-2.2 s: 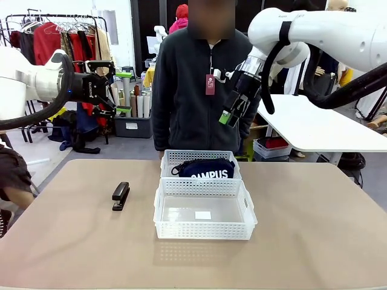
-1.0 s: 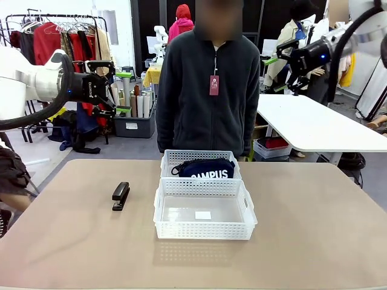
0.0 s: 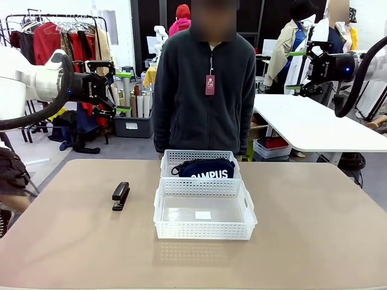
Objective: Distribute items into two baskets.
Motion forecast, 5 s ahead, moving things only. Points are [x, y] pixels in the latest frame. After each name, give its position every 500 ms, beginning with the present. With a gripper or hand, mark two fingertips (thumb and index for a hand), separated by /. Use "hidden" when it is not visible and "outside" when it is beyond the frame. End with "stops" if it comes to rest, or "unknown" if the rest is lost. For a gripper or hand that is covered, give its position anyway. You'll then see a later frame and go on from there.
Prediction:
hand on the left: outside outside outside [146, 131]/[143, 134] [137, 147]/[129, 157] [132, 156]/[120, 172] [135, 153]/[123, 169] [140, 151]/[128, 166] stops
robot's left gripper: [131, 77]/[131, 108] [131, 77]/[131, 108] [131, 77]/[131, 108] [131, 77]/[131, 108] [131, 77]/[131, 108] [131, 77]/[131, 108] [131, 77]/[131, 108] [133, 80]/[130, 109] [132, 98]/[119, 122] [121, 129]/[99, 138] [122, 145]/[99, 146]
robot's right gripper: [286, 86]/[289, 56] [286, 94]/[288, 64] stops

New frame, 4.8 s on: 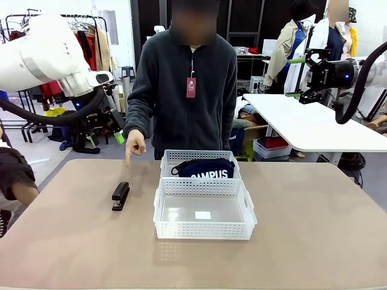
black stapler: [121, 196] [121, 196] [121, 196] [121, 196] [121, 196] [121, 196] [121, 196] [119, 197] [117, 184] [110, 150] [109, 121]
hand on the left: [140, 153]/[128, 167] [143, 152]/[129, 166] [143, 150]/[128, 164] [142, 152]/[126, 166] [144, 153]/[129, 166] [147, 155]/[133, 167] [148, 155]/[134, 167] [155, 150]/[148, 160] [149, 157]/[146, 159] outside outside
robot's left gripper: [120, 143]/[98, 145] [120, 144]/[98, 146] [115, 151]/[90, 150] [116, 168]/[90, 168] [125, 182]/[100, 182] [129, 188]/[104, 187] [126, 193]/[107, 193] [124, 195]/[115, 194] [122, 185]/[113, 185] [116, 149]/[106, 149] [116, 118]/[106, 118]

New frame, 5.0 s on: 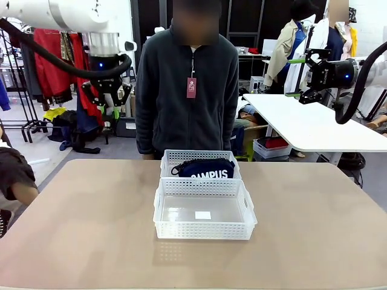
black stapler: [109, 121] [109, 118] [109, 119] [109, 119] [109, 119] [109, 119] [109, 119] [111, 120] [120, 120] [137, 118] [159, 124]
hand on the left: outside outside outside [157, 159]/[153, 164] [163, 138]/[159, 143] [184, 150]/[180, 164] [186, 159]/[181, 179] [186, 156]/[181, 176] [187, 156]/[183, 175] [188, 155]/[182, 175] [187, 155]/[179, 175]
robot's left gripper: [116, 118]/[106, 118] [116, 109]/[106, 109] [117, 110]/[107, 110] [117, 110]/[107, 110] [117, 110]/[107, 110] [117, 110]/[107, 110] [117, 110]/[107, 110] [117, 112]/[107, 112] [124, 119]/[116, 117] [140, 117]/[133, 114] [165, 126]/[161, 121]

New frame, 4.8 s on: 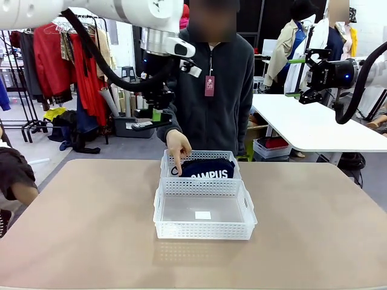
black stapler: [152, 119] [169, 131] [170, 134] [180, 151] [196, 171] [204, 187] [203, 196] [205, 199] [205, 203] stops
hand on the left: [188, 155]/[180, 175] [186, 156]/[177, 175] [185, 156]/[176, 175] [182, 155]/[172, 175] [178, 151]/[169, 170] [175, 150]/[167, 167] [174, 150]/[167, 167] [166, 148]/[159, 156] outside outside outside
robot's left gripper: [156, 120]/[152, 116] [172, 132]/[169, 127] [173, 135]/[170, 130] [179, 149]/[177, 145] [197, 171]/[197, 166] [206, 188]/[206, 183] [205, 199]/[205, 194] [205, 200]/[206, 195] [207, 205]/[207, 200] [207, 208]/[207, 198] [208, 209]/[208, 193]

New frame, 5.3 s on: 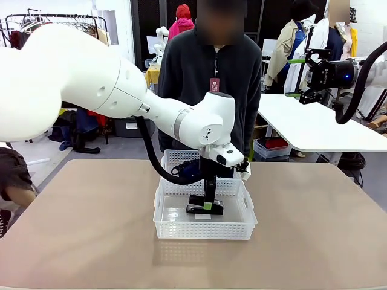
robot's left gripper: [208, 208]/[208, 191] [209, 207]/[210, 191] [210, 207]/[210, 191] [222, 189]/[215, 173] [210, 164]/[198, 150] [176, 154]/[162, 142] [178, 156]/[164, 144] [178, 143]/[157, 141] [164, 96]/[144, 112] [139, 67]/[129, 93] [128, 63]/[129, 92]

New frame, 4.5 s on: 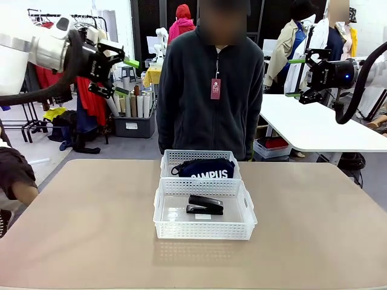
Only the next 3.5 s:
robot's left gripper: [139, 67]/[129, 93] [128, 63]/[129, 92] [125, 63]/[128, 93] stops

